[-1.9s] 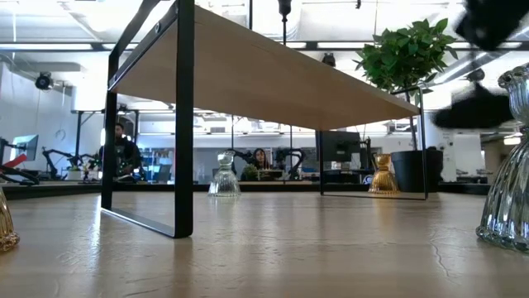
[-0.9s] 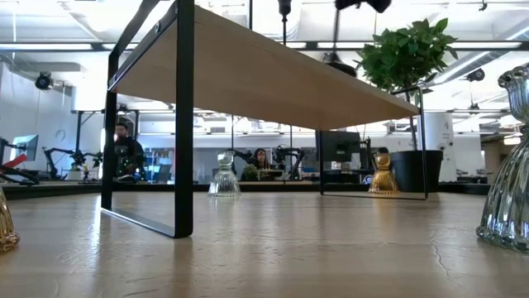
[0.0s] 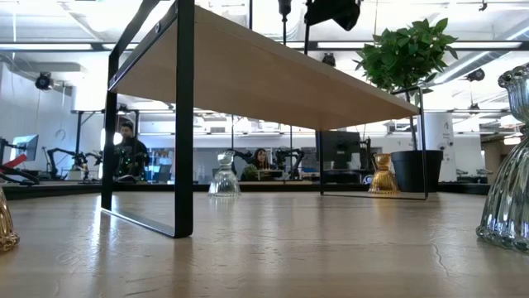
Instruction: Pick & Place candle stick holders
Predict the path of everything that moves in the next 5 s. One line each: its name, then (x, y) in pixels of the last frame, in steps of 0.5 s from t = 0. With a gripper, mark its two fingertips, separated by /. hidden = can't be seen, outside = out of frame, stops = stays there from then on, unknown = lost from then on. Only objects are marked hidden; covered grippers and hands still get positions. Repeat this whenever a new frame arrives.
black metal candlestick holder: (307, 35) (300, 33) (295, 32) stops
robot's right gripper: (307, 21)/(307, 21) (300, 27)/(300, 27) (293, 30)/(293, 30) (292, 31)/(292, 31) (292, 31)/(292, 32) (293, 30)/(292, 34) (302, 32)/(300, 43) (344, 43)/(341, 54) (401, 17)/(399, 24) outside outside

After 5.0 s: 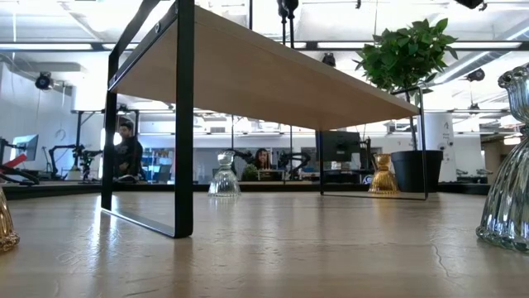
clear glass candlestick holder: (224, 174) (224, 174) (224, 174) (224, 174) (224, 174) (224, 174) (223, 174) (223, 174) (221, 173) (212, 157) (193, 109)
robot's left gripper: outside (159, 1)/outside (171, 52)/(174, 49) (186, 86)/(192, 84) (198, 121)/(208, 116) (206, 141)/(217, 137) (207, 149)/(218, 145) (210, 154)/(218, 151) (214, 152)/(215, 152) (208, 136)/(209, 136) (179, 76)/(180, 75)
robot's right gripper: outside (426, 5)/(426, 5) (429, 1)/(429, 1) (429, 3)/(429, 3) (429, 4)/(429, 4) (429, 12)/(429, 12) stops

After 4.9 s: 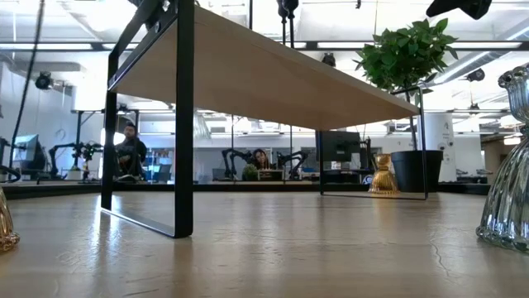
clear glass candlestick holder: (195, 119) (183, 71) (170, 22) (166, 13) (164, 15) (162, 17) stops
robot's left gripper: (184, 92)/(184, 91) (168, 12)/(169, 11) outside (167, 4)/(167, 2) (160, 6)/(160, 4) (159, 9)/(159, 8) (155, 15)/(155, 13) (158, 14)/(158, 12) (159, 22)/(158, 8) (162, 19)/(161, 4) (161, 16)/(159, 1)

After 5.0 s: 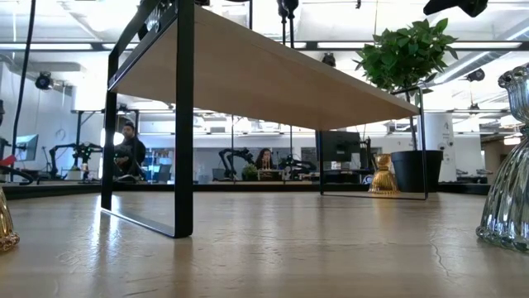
robot's left gripper: (161, 16)/(159, 1) outside outside outside outside outside outside outside stops
robot's right gripper: (425, 13)/(425, 13) (425, 13)/(425, 13) (425, 12)/(425, 12) (427, 10)/(427, 10) (423, 12)/(423, 12) (358, 12)/(358, 12) (374, 54)/(374, 54) (419, 32)/(419, 32) (431, 62)/(431, 62) (411, 93)/(412, 93) (423, 118)/(423, 118)

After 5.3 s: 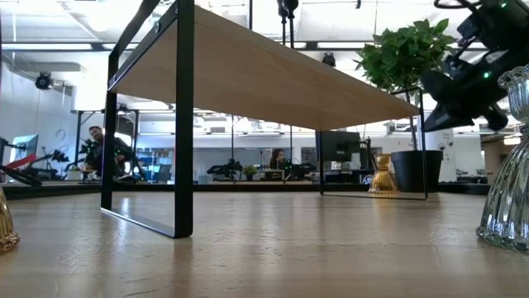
amber glass candlestick holder: (3, 207) (3, 207) (3, 207) (3, 207) (3, 207) (3, 207) (3, 207) (5, 185) (7, 143) (8, 102) (34, 66)

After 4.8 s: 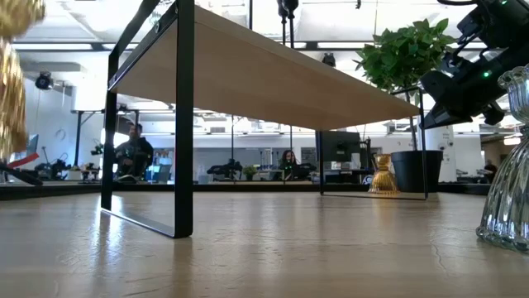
amber glass candlestick holder: (8, 74) (84, 50) (161, 26) (221, 7) (217, 6) (212, 5) (209, 5) stops

